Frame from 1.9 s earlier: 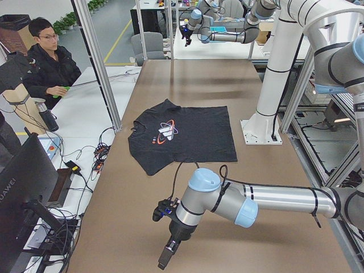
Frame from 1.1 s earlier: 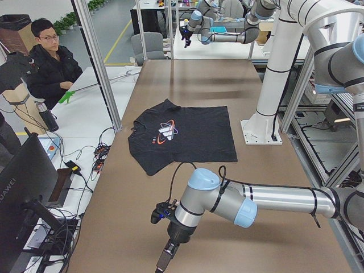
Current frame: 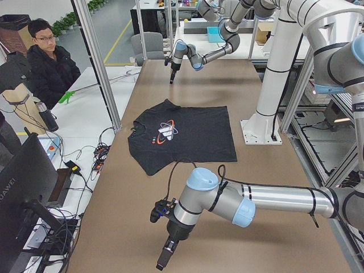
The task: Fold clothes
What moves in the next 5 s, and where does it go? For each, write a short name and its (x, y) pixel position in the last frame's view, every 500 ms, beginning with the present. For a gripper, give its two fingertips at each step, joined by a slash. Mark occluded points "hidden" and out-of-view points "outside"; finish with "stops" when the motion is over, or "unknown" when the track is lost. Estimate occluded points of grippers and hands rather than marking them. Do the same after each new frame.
left gripper: (159, 269)/(159, 263) (157, 266)/(158, 261) (157, 265)/(158, 259) (158, 265)/(158, 259) (158, 266)/(159, 260) (159, 266)/(159, 260) (158, 266)/(159, 260) (158, 266)/(159, 260) (158, 261)/(158, 255) (154, 220)/(156, 215) (151, 199)/(153, 196)
right gripper: (171, 84)/(172, 82) (168, 95)/(169, 93) (167, 100)/(168, 98) (166, 100)/(167, 99) (165, 102)/(166, 102) (164, 105)/(165, 104) (165, 107)/(165, 107) (165, 110)/(166, 110) (166, 113)/(166, 112) (169, 113)/(169, 111) (171, 112)/(171, 111)

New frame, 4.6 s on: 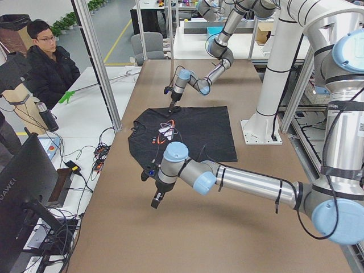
left gripper: (153, 208)/(155, 204) (150, 196)/(153, 193) (148, 185)/(150, 182) (146, 177)/(149, 175) (146, 176)/(148, 174) (145, 175)/(147, 173) (146, 170)/(148, 169) (151, 155)/(153, 153) (157, 142)/(158, 140) (168, 145)/(169, 143) (179, 148)/(180, 145)
right gripper: (169, 113)/(170, 111) (171, 112)/(172, 110) (173, 112)/(173, 110) (173, 111)/(174, 110) (173, 111)/(174, 110) (173, 111)/(174, 110) (173, 111)/(174, 110) (173, 111)/(174, 110) (175, 111)/(175, 110) (184, 109)/(184, 108) (193, 108)/(194, 106)

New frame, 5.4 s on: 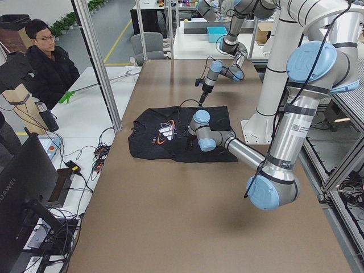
left gripper: (187, 150)/(188, 147) (195, 152)/(196, 150) (196, 152)/(197, 150) (196, 153)/(197, 150) (196, 153)/(197, 150) (210, 156)/(211, 153) (224, 159)/(225, 156) (237, 162)/(238, 158) (237, 161)/(237, 159) (237, 158)/(238, 157) (239, 150)/(239, 149)
right gripper: (200, 106)/(200, 105) (215, 108)/(216, 106) (224, 108)/(225, 107) (226, 108)/(226, 106) (226, 106)/(226, 106) (226, 106)/(227, 105) (227, 106)/(227, 105) (227, 105)/(227, 105) (227, 105)/(227, 105) (228, 104)/(229, 103) (231, 100)/(231, 100)

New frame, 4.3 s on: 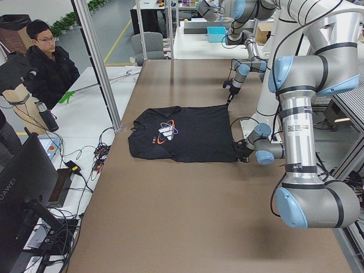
black printed T-shirt: (182, 134) (185, 133) (185, 132) (178, 132) (172, 131) (169, 131) (167, 131) stops
left gripper: (237, 161)/(237, 160) (238, 153)/(239, 152) (231, 148)/(231, 147) (206, 148)/(206, 147) (184, 147)/(184, 146) (175, 147)/(175, 146) (166, 147)/(166, 146) (158, 148)/(159, 147) (153, 152)/(154, 149) (148, 156)/(149, 152) (147, 156)/(148, 152)
right gripper: (227, 105)/(227, 105) (230, 102)/(230, 101) (226, 98)/(226, 98) (208, 95)/(208, 94) (191, 92)/(192, 91) (181, 91)/(182, 91) (171, 91)/(172, 90) (164, 92)/(164, 91) (162, 95)/(163, 95) (159, 99)/(162, 99) (171, 102)/(173, 102)

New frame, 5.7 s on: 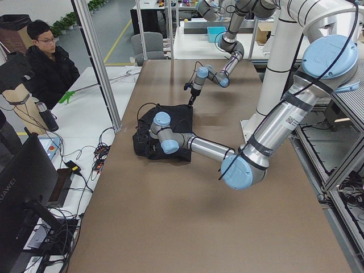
black printed T-shirt: (165, 133) (165, 133) (166, 133) (173, 130) (181, 128) (192, 126) (204, 124) (206, 124) (206, 124) (204, 125) (201, 126)
left gripper: (147, 156)/(148, 152) (147, 156)/(148, 152) (148, 156)/(149, 152) (149, 155)/(150, 152) (152, 154)/(153, 151) (166, 152)/(168, 149) (181, 149)/(182, 147) (195, 156)/(197, 154) (202, 159)/(204, 158) (198, 158)/(199, 156) (185, 155)/(186, 154)
right gripper: (189, 106)/(191, 106) (191, 108)/(193, 107) (193, 106)/(194, 106) (203, 103)/(204, 103) (213, 101)/(215, 100) (223, 102)/(225, 101) (233, 103)/(235, 102) (231, 103)/(233, 103) (228, 103)/(230, 103) (227, 103)/(228, 102) (224, 102)/(226, 101)

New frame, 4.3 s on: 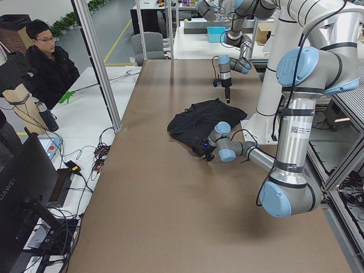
black printed T-shirt: (206, 124) (202, 126) (199, 127) (193, 128) (186, 128) (181, 129) (181, 129) (181, 129) (181, 129) (181, 129) (186, 126)
left gripper: (204, 159)/(205, 158) (190, 156)/(191, 155) (177, 153)/(178, 152) (163, 148)/(164, 147) (149, 140)/(151, 138) (143, 136)/(145, 134) (147, 139)/(149, 137) (148, 140)/(150, 137) (150, 140)/(151, 137) (152, 139)/(153, 138) (152, 137)/(153, 136)
right gripper: (227, 103)/(229, 102) (225, 102)/(227, 102) (223, 102)/(225, 101) (220, 101)/(221, 101) (214, 101)/(216, 101) (211, 105)/(213, 105) (209, 114)/(213, 114) (211, 119)/(215, 119) (211, 117)/(214, 117) (209, 112)/(210, 112) (214, 110)/(215, 110)

